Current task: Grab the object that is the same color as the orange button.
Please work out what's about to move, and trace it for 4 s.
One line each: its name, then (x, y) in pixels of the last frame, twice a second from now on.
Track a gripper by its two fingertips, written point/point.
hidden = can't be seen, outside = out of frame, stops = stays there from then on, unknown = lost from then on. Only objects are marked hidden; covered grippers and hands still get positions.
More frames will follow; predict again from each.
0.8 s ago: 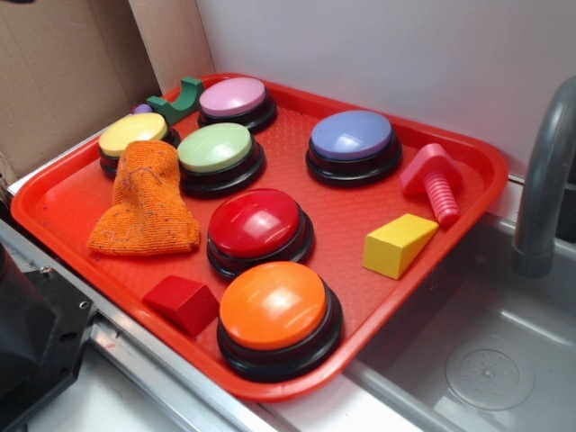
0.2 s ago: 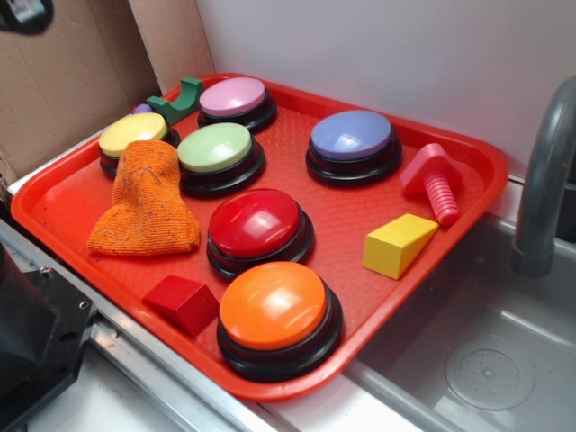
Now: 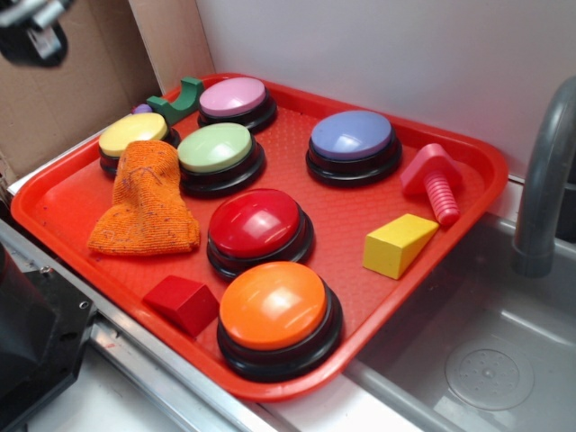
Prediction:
orange cloth: (146, 205) (146, 205) (146, 207) (150, 211) (152, 212) (138, 184) (114, 139) (90, 94) (76, 67)
robot's right gripper: (1, 57)/(55, 62) (37, 143)/(107, 144) (81, 188)/(145, 187) (102, 217)/(161, 214) (113, 217)/(159, 218) (124, 216)/(156, 217) (112, 207)/(133, 209) (72, 121)/(89, 124) (43, 18)/(60, 19)

